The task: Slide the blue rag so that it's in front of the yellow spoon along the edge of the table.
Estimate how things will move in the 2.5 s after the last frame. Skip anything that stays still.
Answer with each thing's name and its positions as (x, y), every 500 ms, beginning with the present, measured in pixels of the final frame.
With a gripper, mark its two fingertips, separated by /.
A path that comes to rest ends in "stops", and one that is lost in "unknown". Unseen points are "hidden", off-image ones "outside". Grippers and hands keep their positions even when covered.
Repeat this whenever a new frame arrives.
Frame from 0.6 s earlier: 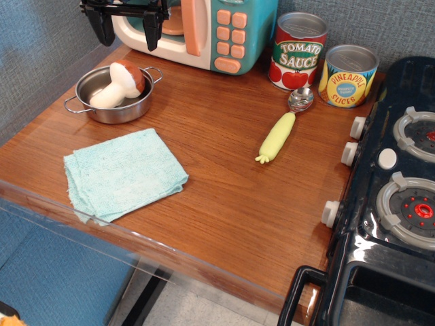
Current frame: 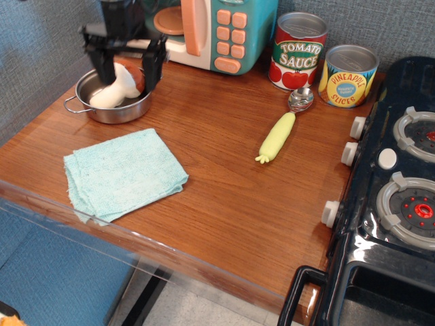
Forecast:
light blue rag: (123, 175) (123, 175) (129, 179) (155, 195) (214, 224) (241, 228)
black robot gripper: (108, 84)/(151, 90) (79, 123)/(120, 134) (88, 150)/(129, 164) (115, 176)/(157, 191) (167, 208)/(215, 217) (195, 205)/(247, 209)

